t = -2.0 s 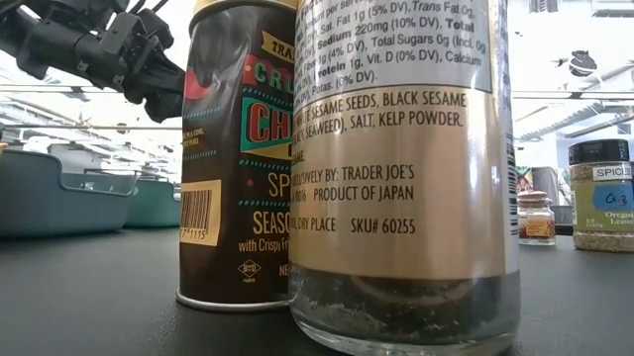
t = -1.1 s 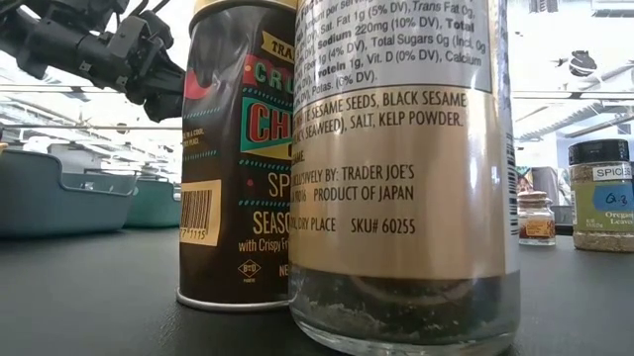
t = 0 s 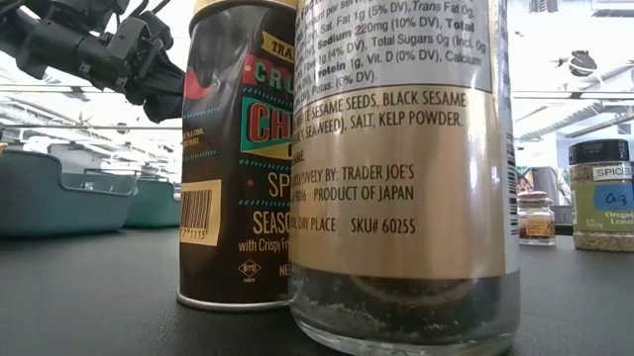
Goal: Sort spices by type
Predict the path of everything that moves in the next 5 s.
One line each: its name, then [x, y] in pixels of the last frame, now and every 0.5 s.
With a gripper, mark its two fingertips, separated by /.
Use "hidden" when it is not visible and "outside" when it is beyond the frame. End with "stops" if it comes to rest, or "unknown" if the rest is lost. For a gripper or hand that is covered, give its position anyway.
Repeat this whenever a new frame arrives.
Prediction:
left gripper: [213, 119]/[213, 99] [213, 119]/[213, 99] [213, 119]/[213, 99] [233, 91]/[230, 62] [255, 69]/[254, 25] [263, 84]/[272, 25] stops
right gripper: outside outside outside outside outside outside [417, 29]/[439, 65] [410, 35]/[435, 75] [409, 37]/[433, 77] [407, 39]/[432, 78] outside

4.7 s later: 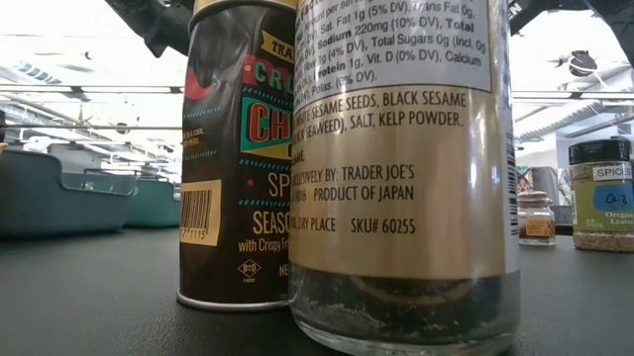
left gripper: [263, 84]/[272, 25] [259, 79]/[266, 25] [256, 74]/[259, 25] [253, 69]/[253, 25] [233, 84]/[233, 54] stops

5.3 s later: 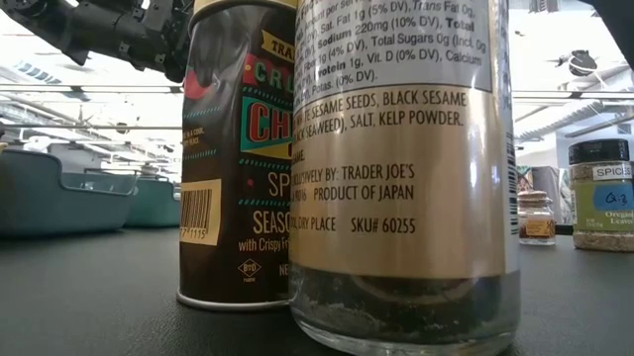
left gripper: [233, 86]/[233, 56] [233, 86]/[233, 56] [233, 86]/[233, 56] [233, 86]/[233, 56] [233, 97]/[233, 56] [232, 88]/[230, 38] [230, 61]/[226, 8] outside outside outside outside

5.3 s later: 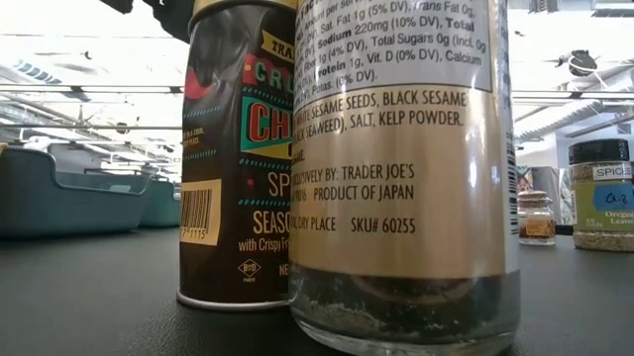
brown chili onion seasoning can: [253, 148] [253, 148] [253, 148] [253, 148] [253, 148] [253, 148] [270, 87] [287, 25] [342, 5] [344, 22] hidden
glass furikake jar with gold label: [404, 163] [404, 163] [404, 163] [409, 163] [415, 163] [420, 163] [424, 163] stops
left gripper: [248, 38]/[248, 0] [250, 42]/[250, 0] [250, 44]/[250, 0] [249, 44]/[248, 0] [248, 45]/[247, 0] [248, 46]/[246, 0] [247, 46]/[244, 0] [247, 45]/[243, 0] [246, 46]/[240, 0] [257, 54]/[243, 0] [218, 68]/[201, 41]

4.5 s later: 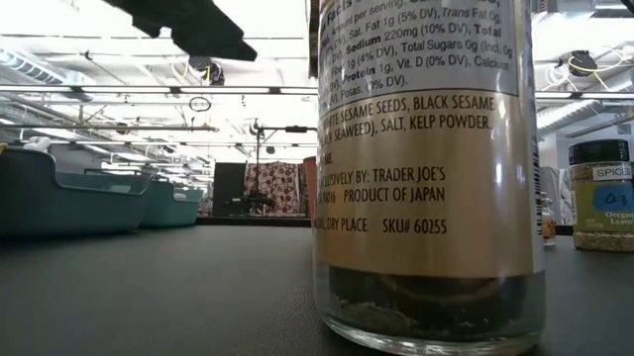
left gripper: [257, 54]/[243, 0] [218, 68]/[201, 41] [211, 70]/[197, 41] [206, 74]/[194, 46] [205, 75]/[193, 47] [205, 76]/[192, 47] [205, 76]/[192, 47] [204, 75]/[190, 45] stops

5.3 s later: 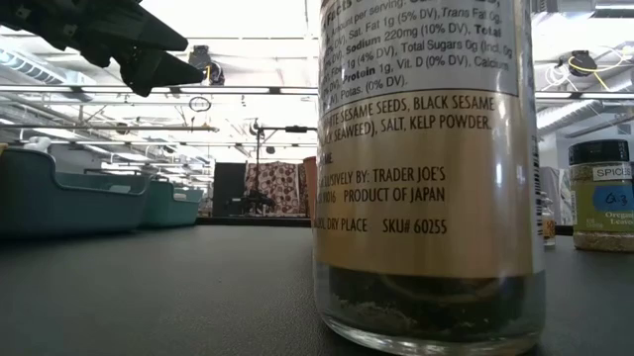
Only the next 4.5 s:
left gripper: [203, 76]/[188, 44] [224, 67]/[207, 26] [237, 57]/[217, 10] [240, 50]/[219, 4] [244, 49]/[224, 5] stops

